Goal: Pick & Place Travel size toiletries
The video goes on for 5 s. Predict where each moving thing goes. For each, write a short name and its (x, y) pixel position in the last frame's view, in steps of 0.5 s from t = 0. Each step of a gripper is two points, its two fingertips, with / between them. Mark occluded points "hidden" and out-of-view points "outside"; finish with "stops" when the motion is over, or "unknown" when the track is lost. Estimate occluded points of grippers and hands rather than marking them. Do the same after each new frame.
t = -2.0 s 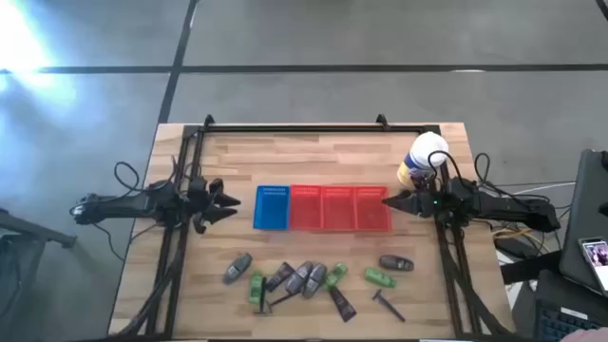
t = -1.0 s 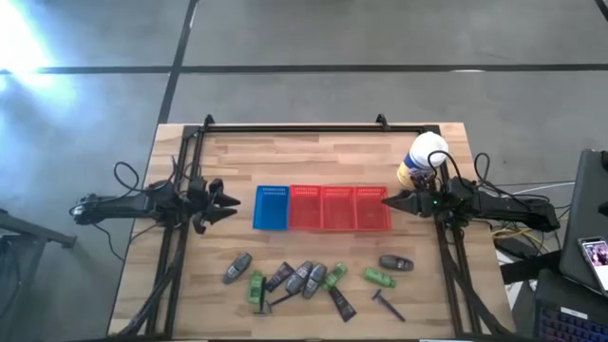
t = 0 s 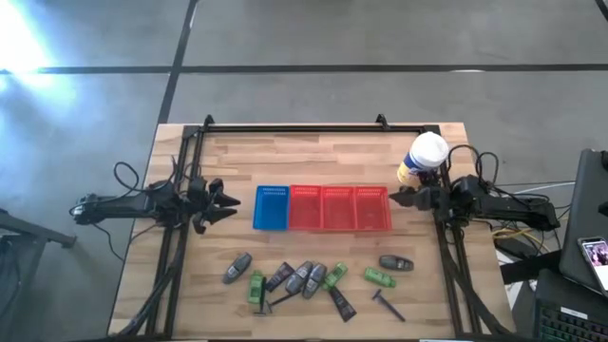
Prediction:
gray roll-on deodorant: (396, 263) (396, 263) (396, 263) (396, 262) (395, 261) (391, 251) (381, 237) (362, 225) (345, 215) stops
robot's left gripper: (240, 204)/(237, 212) (240, 204)/(238, 212) (241, 204)/(238, 212) (241, 204)/(238, 212) (241, 204)/(238, 212) (237, 180)/(235, 181) (231, 168)/(230, 167) (251, 176)/(252, 182) (299, 193)/(298, 205) (323, 199)/(319, 213) (337, 207)/(329, 224)
robot's right gripper: (398, 195)/(388, 196) (385, 233)/(388, 232) (406, 262)/(409, 243) (399, 273)/(400, 250) (399, 268)/(400, 251) (401, 261)/(402, 250) (387, 248)/(389, 237) (367, 232)/(370, 222) (347, 227)/(349, 217) stops

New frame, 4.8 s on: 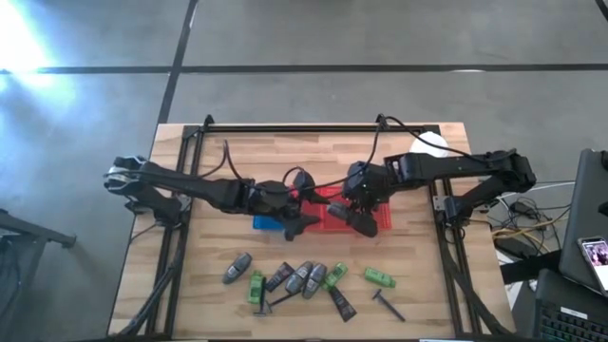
gray roll-on deodorant: (342, 213) (343, 218) (341, 220) (336, 221) (328, 212) (310, 198) (301, 204) (308, 209) stops
robot's left gripper: (330, 201)/(323, 218) (340, 211)/(332, 227) (345, 212)/(338, 228) (346, 215)/(341, 227) (338, 209)/(333, 221) (304, 184)/(310, 196) (292, 199)/(304, 204) (304, 206)/(318, 213) (296, 214)/(310, 228) (240, 250)/(257, 264) (229, 265)/(243, 280)
robot's right gripper: (348, 225)/(349, 214) (349, 229)/(348, 218) (349, 234)/(347, 224) (347, 233)/(346, 223) (347, 223)/(347, 205) (371, 181)/(383, 161) (385, 167)/(399, 150) (386, 169)/(401, 150) (387, 174)/(401, 154) (385, 182)/(396, 164) (379, 182)/(392, 163)

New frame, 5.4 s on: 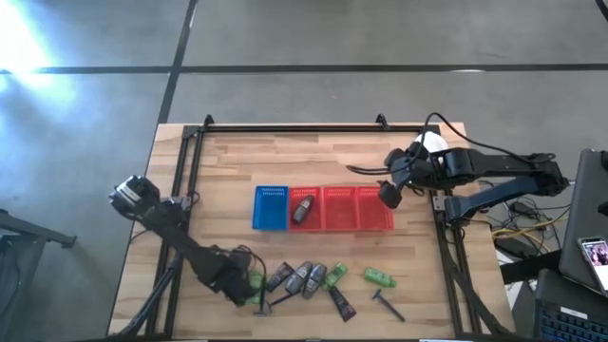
gray roll-on deodorant: hidden hidden (260, 237) (291, 218) (300, 213) (303, 211) (303, 211) (305, 209) (302, 210) (308, 211) (312, 211)
robot's left gripper: (228, 270)/(242, 286) (236, 269)/(243, 277) (258, 237)/(265, 247) (285, 216)/(289, 228) (298, 211)/(302, 223) (300, 205)/(304, 216) (300, 202)/(305, 217) (277, 215)/(285, 228) (275, 217)/(284, 229) (274, 214)/(283, 226) (273, 220)/(281, 233)
robot's right gripper: (378, 182)/(390, 164) (359, 212)/(366, 195) (322, 215)/(328, 206) (305, 214)/(312, 207) (303, 212)/(312, 204) (303, 213)/(310, 207) (303, 212)/(308, 207) (312, 206)/(318, 201) (315, 210)/(320, 202) (310, 210)/(316, 198) (310, 191)/(317, 175)

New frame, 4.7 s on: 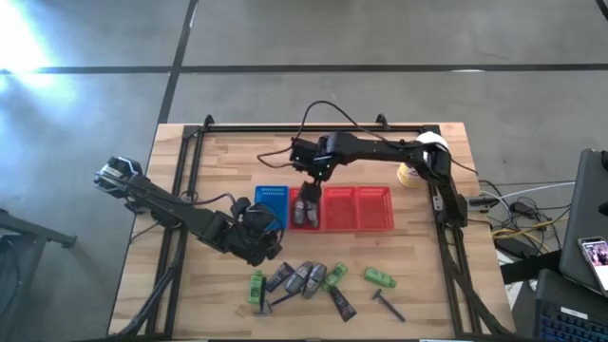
robot's left gripper: (273, 214)/(283, 226) (271, 226)/(277, 240) (269, 228)/(271, 243) (282, 237)/(287, 250) (295, 258)/(303, 269) (295, 272)/(310, 291) (292, 272)/(304, 290) (292, 272)/(300, 282) (301, 234)/(314, 239) (304, 205)/(316, 207) (303, 207)/(322, 210)
robot's right gripper: (309, 192)/(316, 177) (322, 198)/(327, 181) (351, 218)/(362, 202) (383, 245)/(391, 230) (398, 253)/(402, 234) (399, 252)/(403, 233) (398, 252)/(403, 232) (398, 252)/(403, 232) (393, 236)/(402, 219) (393, 230)/(403, 215) (392, 229)/(403, 214)

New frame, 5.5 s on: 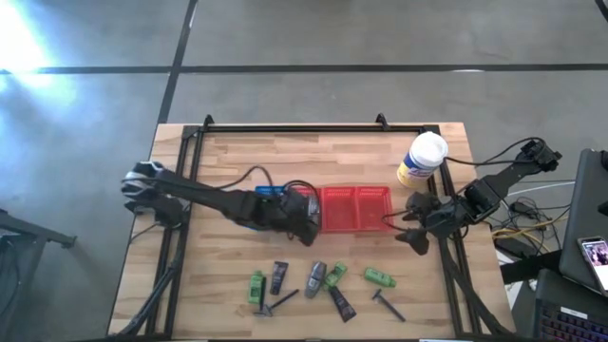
robot's left gripper: (300, 210)/(316, 223) (306, 239)/(318, 250) (295, 242)/(310, 253) (304, 240)/(314, 258) (297, 225)/(307, 242) (311, 236)/(323, 251) (312, 249)/(327, 263) (265, 259)/(282, 273) (238, 275)/(258, 285) (239, 282)/(260, 290) (238, 281)/(255, 289)
robot's right gripper: (396, 238)/(403, 220) (395, 239)/(402, 222) (406, 236)/(418, 223) (402, 246)/(404, 227) (402, 241)/(403, 220) (397, 239)/(400, 218) (399, 243)/(403, 225) stops

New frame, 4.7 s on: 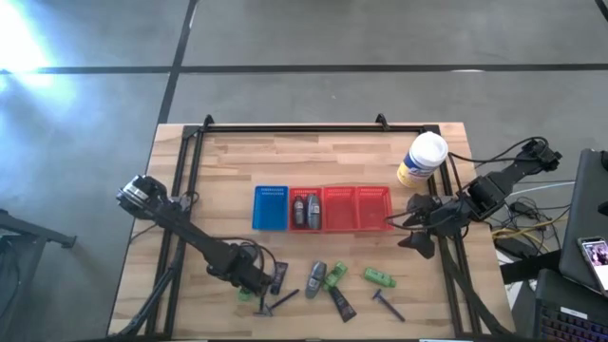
small green bottle: (249, 286) (247, 285) (247, 285) (259, 252) (265, 220) (266, 206) (271, 207) hidden hidden (275, 208) (275, 208)
robot's left gripper: (237, 280)/(256, 289) (239, 282)/(254, 289) (244, 281)/(254, 286) (262, 262)/(271, 264) (263, 204)/(272, 205) (264, 204)/(273, 206) (262, 202)/(274, 204) (272, 202)/(285, 207) (269, 237)/(282, 244) (272, 275)/(287, 281) (272, 286)/(287, 293)

